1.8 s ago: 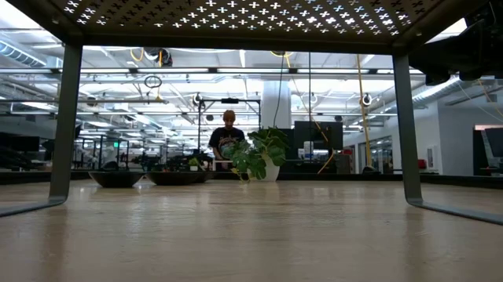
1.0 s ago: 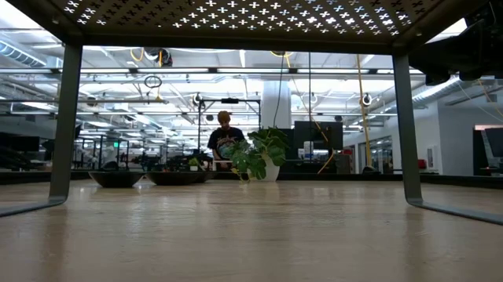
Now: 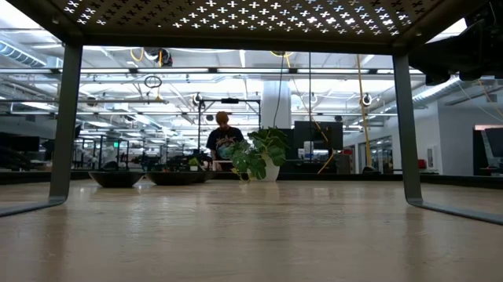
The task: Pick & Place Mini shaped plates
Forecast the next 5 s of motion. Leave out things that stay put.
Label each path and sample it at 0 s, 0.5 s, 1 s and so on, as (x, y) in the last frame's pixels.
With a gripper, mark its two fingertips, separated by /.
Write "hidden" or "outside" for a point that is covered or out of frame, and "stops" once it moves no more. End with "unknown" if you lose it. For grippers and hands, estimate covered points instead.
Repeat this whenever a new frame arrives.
robot's left gripper: outside outside outside outside (108, 9)/(108, 10) outside (105, 9)/(105, 9) outside outside outside outside

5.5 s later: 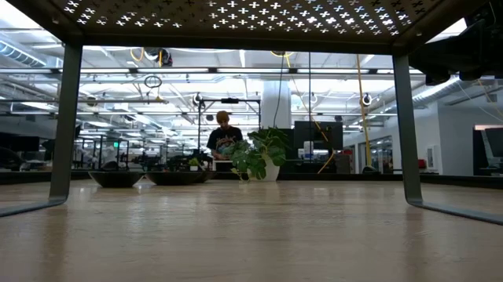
robot's left gripper: outside (178, 53)/(180, 51) (160, 76)/(163, 74) (152, 90)/(154, 88) (160, 78)/(162, 76) (154, 86)/(157, 84) (144, 111)/(148, 111) (113, 144)/(118, 144) (88, 151)/(110, 152) (78, 173)/(117, 173) (91, 177)/(103, 177)

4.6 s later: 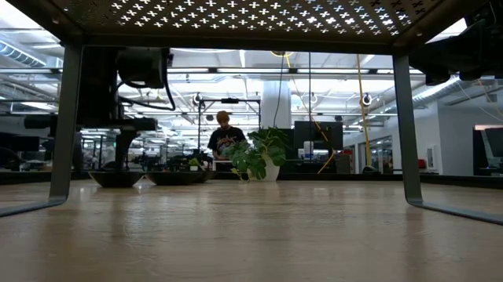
small dark shaped plate: (116, 179) (118, 179) (121, 179) (133, 152) (145, 126) (157, 99) hidden hidden hidden hidden hidden
wide dark shaped plate: (174, 178) (174, 178) (176, 178) (179, 178) (181, 178) stops
robot's left gripper: (82, 174)/(116, 174) (91, 178)/(100, 178) (100, 177)/(103, 177) (111, 170)/(112, 170) (129, 134)/(130, 133) (143, 96)/(143, 96) (157, 50)/(157, 50) (165, 4)/(165, 4) outside outside outside

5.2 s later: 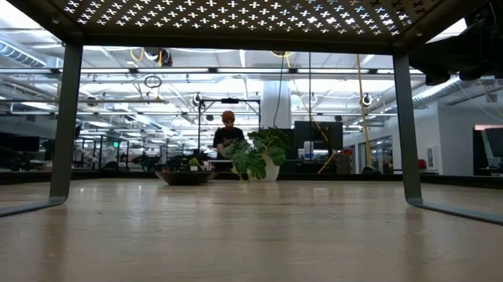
robot's left gripper: outside outside outside (164, 9)/outside (160, 4)/outside (151, 2)/outside (139, 48)/(162, 28) (152, 107)/(171, 105) (159, 146)/(175, 145) (164, 169)/(180, 168) (169, 175)/(179, 175)

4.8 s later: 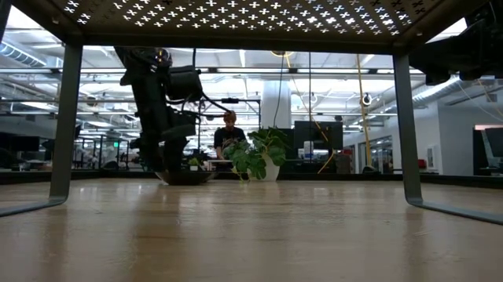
wide dark shaped plate: (184, 178) (183, 178) (184, 178) (181, 156) (176, 107) hidden hidden hidden hidden hidden hidden
robot's left gripper: (166, 176)/(179, 176) (172, 175)/(177, 175) (174, 175)/(174, 175) (170, 148)/(171, 148) (165, 99)/(166, 99) (170, 52)/(170, 52) outside outside outside outside outside

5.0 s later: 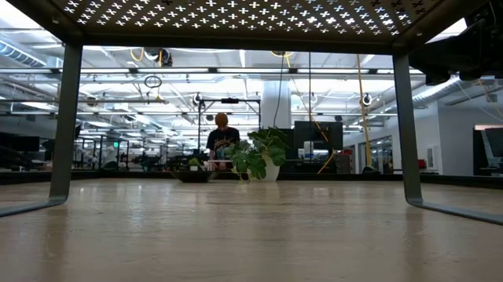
robot's left gripper: outside outside outside outside outside outside outside outside outside outside (105, 17)/(151, 3)

